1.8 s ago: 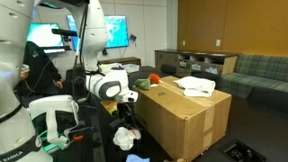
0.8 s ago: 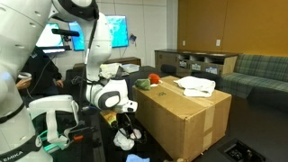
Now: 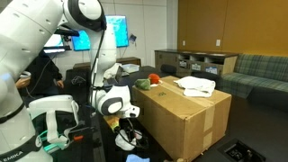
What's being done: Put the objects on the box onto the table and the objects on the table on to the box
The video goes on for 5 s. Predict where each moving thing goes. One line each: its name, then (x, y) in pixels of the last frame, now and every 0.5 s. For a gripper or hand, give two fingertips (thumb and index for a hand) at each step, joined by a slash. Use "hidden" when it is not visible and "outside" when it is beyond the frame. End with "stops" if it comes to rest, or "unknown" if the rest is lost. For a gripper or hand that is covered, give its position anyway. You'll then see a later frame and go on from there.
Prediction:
crumpled white plastic bag: (128, 139) (129, 137) (128, 131) (126, 122) (126, 109) (129, 97) (137, 91) (147, 88) (157, 90) (163, 92) (164, 92)
white VR controller: (24, 78) (25, 72) (23, 63) (21, 52) (16, 44) (16, 41) (23, 42) (35, 46) (39, 48) (37, 47) (36, 42)
human hand on the left: (25, 79)/(30, 79) (26, 73)/(30, 74) (24, 64)/(27, 66) (22, 53)/(25, 56) (18, 45)/(22, 48) (17, 43)/(22, 45) (24, 43)/(30, 44) (35, 46)/(40, 49) (38, 50)/(43, 53) (36, 49)/(41, 51) (34, 43)/(39, 45)
gripper: (130, 142)/(124, 134) (130, 139)/(127, 136) (129, 133)/(128, 132) (127, 124)/(126, 123) (125, 111)/(124, 111) (130, 99)/(129, 99) (138, 94)/(137, 93) (150, 90)/(149, 90) (159, 93)/(158, 93) (165, 96)/(164, 96) (167, 94)/(163, 94)

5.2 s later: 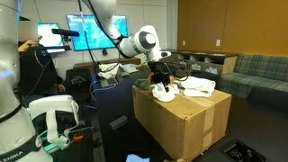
red plush vegetable with green leaves: (148, 81) (148, 81) (148, 81) (148, 81) (148, 81) (149, 82) (149, 82) (150, 81) (148, 78) (140, 75) (127, 76)
white VR controller: (36, 40) (42, 35) (50, 36) (57, 40) (62, 43) (61, 46) (58, 47) (56, 42) (46, 36) (28, 38) (16, 38)
human hand on the left: (34, 41)/(39, 42) (42, 34)/(47, 36) (51, 37)/(56, 38) (57, 40)/(62, 41) (62, 42)/(66, 44) (60, 46)/(65, 48) (57, 48)/(63, 49) (56, 42)/(61, 44) (45, 36)/(51, 37) (28, 39)/(33, 40) (16, 39)/(21, 40)
gripper: (167, 91)/(161, 91) (166, 78)/(157, 79) (155, 66)/(146, 68) (149, 64)/(141, 66) (153, 71)/(145, 72) (162, 77)/(152, 78) (163, 81)/(156, 81) (161, 81)/(158, 81) (159, 77)/(157, 77) (150, 72)/(148, 72) (138, 76)/(136, 76)

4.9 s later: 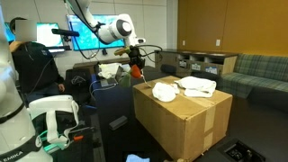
red plush vegetable with green leaves: (130, 76) (116, 77) (106, 84) (109, 101) (111, 111) (113, 116) (115, 121) (116, 132) stops
white VR controller: (16, 40) (16, 34) (36, 54) (36, 61) (36, 65) (36, 67) (36, 66) (35, 65) (36, 62) (36, 62) (39, 67)
human hand on the left: (16, 41)/(22, 42) (16, 35)/(19, 37) (34, 54)/(39, 56) (36, 62)/(41, 64) (36, 66)/(41, 68) (36, 67)/(40, 69) (35, 67)/(40, 69) (35, 65)/(40, 67) (35, 63)/(40, 64) (36, 63)/(41, 65) (38, 68)/(43, 70)
human hand on the right: (59, 88)/(63, 91) (59, 88)/(63, 91) (59, 88)/(63, 91) (60, 87)/(64, 90) (60, 87)/(64, 90) (60, 87)/(64, 90) (60, 87)/(64, 90) (60, 87)/(64, 90) (61, 86)/(65, 89) (62, 85)/(66, 88) (63, 84)/(67, 86)
gripper: (142, 75)/(140, 75) (128, 77)/(126, 77) (119, 84)/(117, 84) (122, 100)/(120, 99) (124, 111)/(122, 110) (124, 116)/(123, 116) (127, 118)/(125, 117) (130, 118)/(126, 114) (129, 117)/(124, 113) (121, 111)/(117, 107) (112, 111)/(109, 106)

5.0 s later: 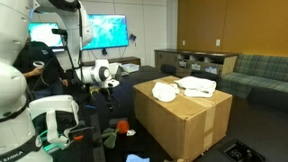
dark gray rectangular block: (118, 122) (118, 122) (118, 122) (118, 122) (118, 122) (118, 122) (118, 122) (119, 120) (118, 110) (116, 97) (124, 88)
white VR controller: (39, 67) (39, 70) (35, 70) (34, 72) (34, 75) (33, 74) (35, 72) (34, 65) (33, 51) (33, 41) (41, 42)
human hand on the left: (38, 68)/(43, 70) (38, 71)/(43, 72) (35, 71)/(40, 72) (35, 73)/(39, 75) (34, 76)/(38, 78) (34, 75)/(39, 77) (35, 73)/(40, 75) (35, 66)/(40, 67) (33, 53)/(37, 55) (32, 42)/(38, 44) (40, 43)/(46, 44)
gripper: (112, 111)/(109, 106) (108, 114)/(106, 108) (110, 117)/(109, 110) (112, 119)/(111, 112) (112, 123)/(111, 116) (113, 126)/(112, 119) (114, 125)/(113, 120) (115, 123)/(114, 119) (115, 114)/(113, 110) (113, 100)/(109, 97) (116, 86)/(112, 84)

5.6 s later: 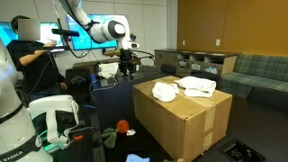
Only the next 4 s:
dark gray rectangular block: (133, 77) (145, 80) (148, 81) (151, 82) (153, 83) stops
white VR controller: (51, 43) (53, 49) (46, 41) (39, 33) (29, 27) (11, 24) (2, 27) (1, 31) (1, 32)
human hand on the left: (50, 44)/(55, 45) (52, 50)/(57, 51) (46, 42)/(51, 43) (39, 34)/(44, 35) (30, 27)/(35, 28) (12, 25)/(18, 26) (2, 27)/(7, 29) (1, 30)/(5, 33) (1, 31)/(5, 34)
gripper: (133, 80)/(127, 79) (144, 82)/(139, 82) (153, 85)/(146, 85) (155, 83)/(146, 83) (154, 72)/(144, 73) (139, 59)/(129, 60) (117, 57)/(110, 57) (108, 64)/(104, 64) (110, 64)/(108, 64)

